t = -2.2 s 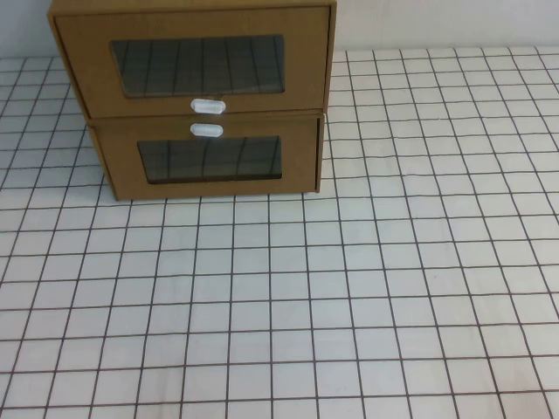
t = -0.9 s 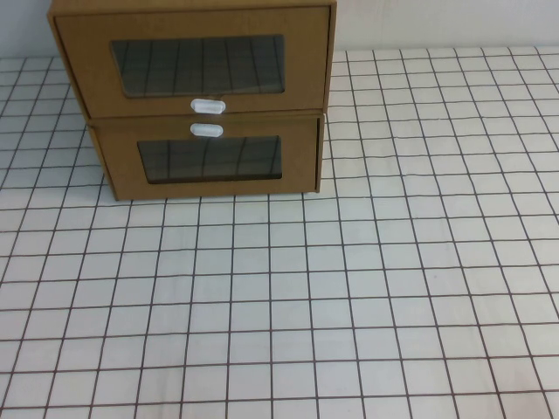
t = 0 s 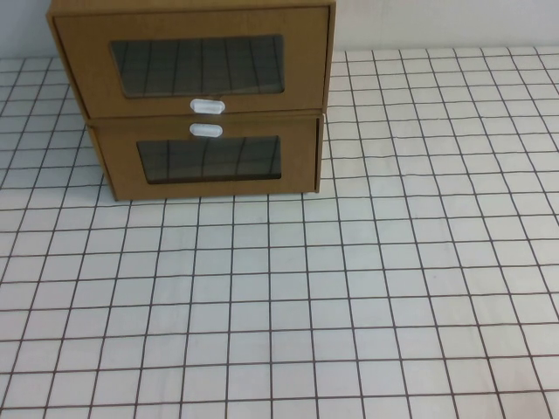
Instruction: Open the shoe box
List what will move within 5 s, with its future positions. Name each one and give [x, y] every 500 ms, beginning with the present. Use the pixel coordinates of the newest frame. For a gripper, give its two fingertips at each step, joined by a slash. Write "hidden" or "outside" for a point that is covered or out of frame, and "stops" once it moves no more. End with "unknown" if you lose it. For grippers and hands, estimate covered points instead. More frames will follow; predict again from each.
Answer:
right gripper: outside outside outside outside outside outside outside outside [336, 233]/[348, 206] [240, 214]/[257, 181] [217, 173]/[235, 150]

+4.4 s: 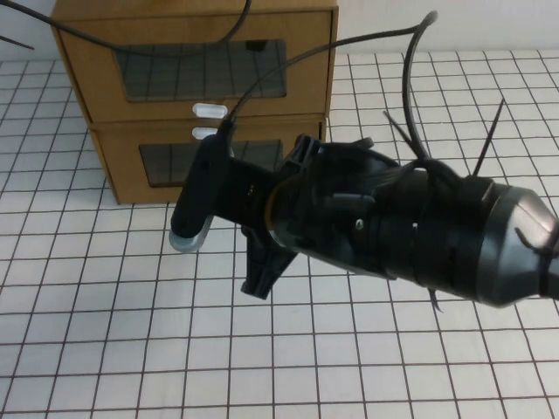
right gripper: [245, 223]/[262, 188] [222, 182]/[239, 157] [207, 153]/[225, 134] [206, 141]/[223, 126] [205, 130]/[220, 117] [204, 127]/[220, 115] [206, 124]/[220, 112] [206, 124]/[220, 112] [209, 123]/[218, 111] stops

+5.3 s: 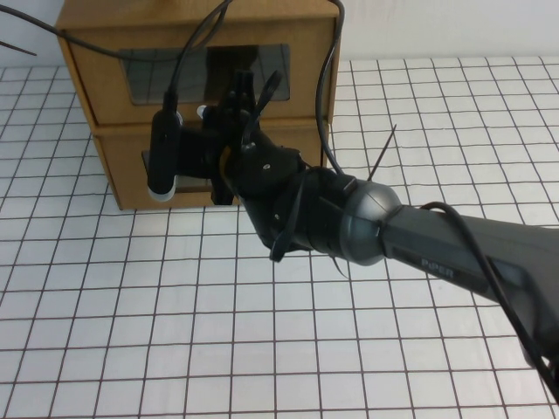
brown cardboard shoe box drawer: [203, 67] [207, 68] [211, 69] [223, 78] [228, 93] [234, 107] [234, 107] [234, 107] [234, 103] stops
right gripper: [211, 121]/[218, 110] [215, 122]/[221, 111] [219, 123]/[225, 112] [235, 139]/[241, 127] [245, 163]/[251, 150] [255, 188]/[261, 176] [252, 188]/[258, 176] [250, 189]/[256, 176] [250, 180]/[256, 168] [249, 175]/[255, 164] [249, 172]/[255, 161]

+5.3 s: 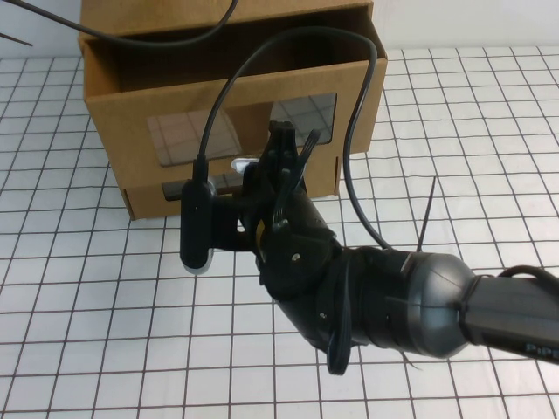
brown cardboard shoe box drawer: [232, 100] [234, 115] [238, 126] [241, 133] stops
right gripper: [250, 173]/[256, 161] [253, 207]/[259, 195] [274, 235]/[284, 218] [347, 222]/[366, 195] [437, 179]/[467, 140] outside outside outside outside outside outside

